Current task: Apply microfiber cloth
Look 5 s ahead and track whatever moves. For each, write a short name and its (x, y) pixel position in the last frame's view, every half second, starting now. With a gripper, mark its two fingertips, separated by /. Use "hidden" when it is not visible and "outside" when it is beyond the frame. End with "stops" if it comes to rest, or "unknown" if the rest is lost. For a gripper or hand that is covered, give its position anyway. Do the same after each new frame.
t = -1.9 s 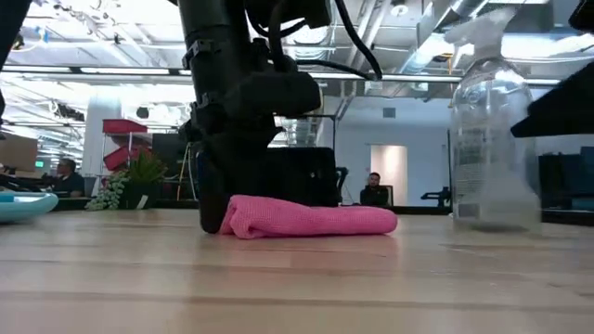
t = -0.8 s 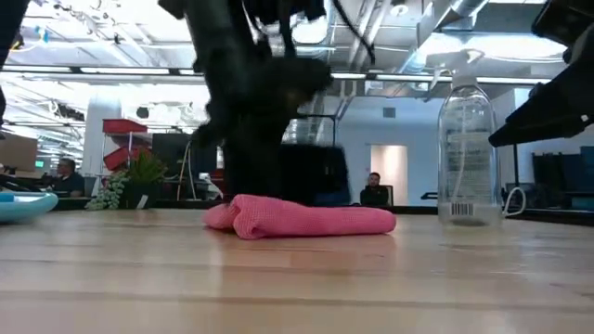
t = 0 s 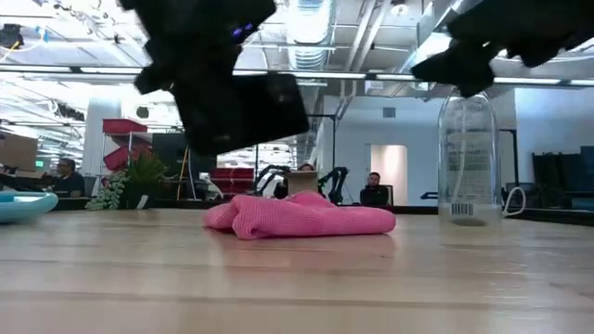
pink microfiber cloth: (299, 217) (299, 217) (294, 215) (352, 153) (366, 37) (361, 38) (376, 28) (377, 20) (376, 23) (381, 11) (390, 24)
black smartphone: (243, 113) (212, 129) (197, 132) (197, 111) (234, 90) (280, 65) (297, 43) (299, 35) stops
left gripper: (208, 153)/(228, 144) (219, 141)/(206, 156) (204, 145)/(193, 156) (209, 122)/(198, 134) (259, 107)/(248, 115) (310, 73)/(301, 89) (330, 55)/(322, 76) (331, 45)/(325, 67) (335, 49)/(329, 71) (336, 43)/(330, 63) (334, 43)/(329, 63)
right gripper: (411, 71)/(462, 95) (304, 138)/(317, 130) (288, 206)/(306, 213) (346, 126)/(359, 131) outside (332, 24)/(338, 33) (347, 6)/(353, 16) (343, 0)/(349, 8) (346, 1)/(352, 10) outside (362, 0)/(368, 7)

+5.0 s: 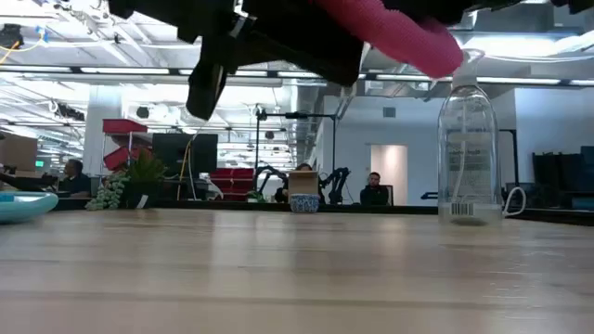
pink microfiber cloth: (390, 24) (381, 9) (395, 24) (411, 35) (433, 37) (405, 46) (382, 35) (389, 7) (393, 2) hidden hidden
black smartphone: (302, 33) (304, 32) (303, 34) (302, 35) (301, 37) (308, 32) (314, 24) (314, 18) (314, 20) (315, 19) (317, 15)
left gripper: (334, 43)/(329, 63) (338, 41)/(332, 61) (335, 43)/(329, 65) (335, 42)/(329, 67) (337, 43)/(339, 76) (347, 39)/(352, 69) (352, 28)/(355, 54) (351, 19)/(351, 41) (348, 22)/(348, 44) (349, 20)/(349, 42) (353, 14)/(353, 37)
right gripper: (362, 0)/(368, 7) outside outside (387, 14)/(392, 26) outside (373, 11)/(379, 28) outside outside outside outside outside

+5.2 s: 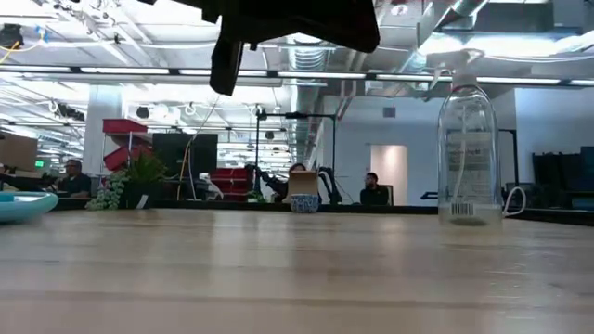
pink microfiber cloth: hidden hidden hidden (397, 1) (413, 3) (427, 0) hidden (416, 3) hidden hidden (418, 5)
left gripper: (355, 13)/(355, 35) (352, 12)/(352, 34) (350, 10)/(350, 32) (348, 14)/(348, 36) (352, 24)/(350, 47) (353, 16)/(352, 41) (353, 11)/(351, 35) (343, 20)/(342, 43) (355, 15)/(353, 37) (356, 13)/(355, 35) (353, 22)/(349, 45)

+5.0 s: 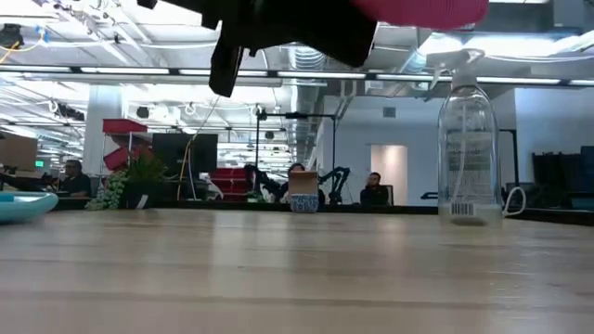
pink microfiber cloth: (418, 5) (419, 4) (438, 8) (448, 10) (458, 11) (511, 173) (520, 215) (509, 209) stops
black smartphone: (317, 19) (319, 17) (318, 23) (316, 28) (314, 32) (312, 22) (318, 7) (329, 0) hidden (367, 0) (433, 41)
left gripper: (353, 22)/(349, 45) (354, 20)/(351, 42) (350, 28)/(345, 48) (344, 36)/(338, 50) (339, 43)/(332, 52) (342, 31)/(333, 36) (353, 13)/(343, 20) outside outside outside (375, 36)/(365, 51)
right gripper: outside outside outside outside (405, 4)/(401, 15) (512, 166)/(523, 182) (503, 155)/(548, 196) (434, 27)/(475, 65) (411, 0)/(433, 23) (390, 0)/(418, 9) outside

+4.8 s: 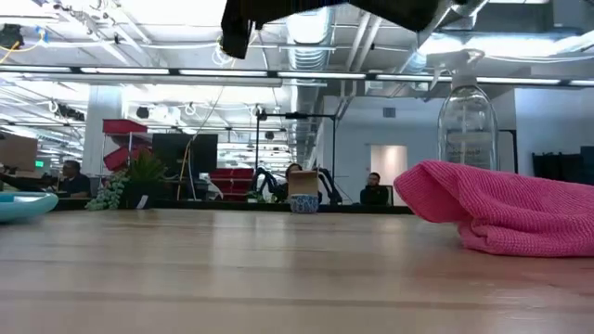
pink microfiber cloth: (509, 209) (509, 209) (509, 209) (507, 218) (514, 204) (482, 152) (493, 97) (509, 73) (514, 71) (506, 52) (502, 73)
black smartphone: (385, 2) (492, 91) (519, 112) (526, 123) (526, 127) (515, 133) (489, 106) (475, 79) (474, 62) (465, 36) (464, 52)
left gripper: (373, 0)/(366, 6) (378, 82)/(364, 109) (540, 144)/(513, 138) (507, 210)/(484, 206) (514, 194)/(495, 195) (459, 126)/(445, 127) (470, 85)/(453, 88) (493, 69)/(474, 72) (503, 63)/(485, 65) (506, 44)/(487, 45) (499, 67)/(478, 67)
right gripper: outside (492, 39)/(488, 52) (511, 66)/(508, 77) (515, 77)/(512, 88) (513, 83)/(509, 94) (502, 76)/(499, 88) (482, 51)/(478, 62) (471, 29)/(468, 40) (471, 13)/(468, 24) outside (462, 9)/(459, 20)

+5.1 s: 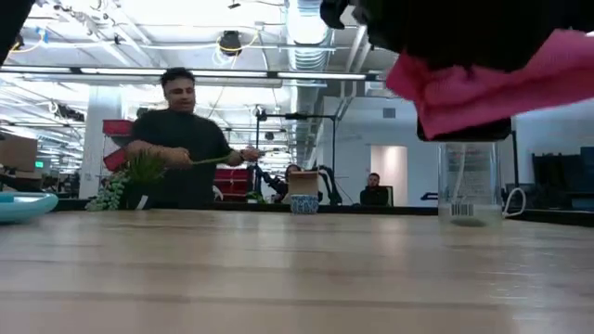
pink microfiber cloth: (501, 82) (492, 120) (505, 39) (518, 143) (501, 91) (497, 119) (509, 79) (523, 51) (536, 43) (524, 66) (520, 174)
black smartphone: (464, 59) hidden (488, 28) hidden hidden hidden hidden (512, 55) (504, 45) (507, 52) hidden
left gripper: (497, 76)/(475, 76) (485, 105)/(464, 105) (494, 27)/(475, 28) (506, 117)/(484, 119) (496, 67)/(477, 69) (483, 89)/(464, 91) (494, 61)/(475, 65) (515, 34)/(495, 39) (539, 16)/(520, 20) (526, 47)/(505, 52) (535, 150)/(514, 152)
right gripper: (462, 9)/(459, 20) (471, 34)/(468, 45) outside (501, 46)/(497, 58) (496, 19)/(492, 30) (496, 37)/(492, 48) (499, 22)/(495, 33) (497, 9)/(493, 19) (489, 1)/(485, 11) (493, 12)/(489, 24) (509, 46)/(505, 58)

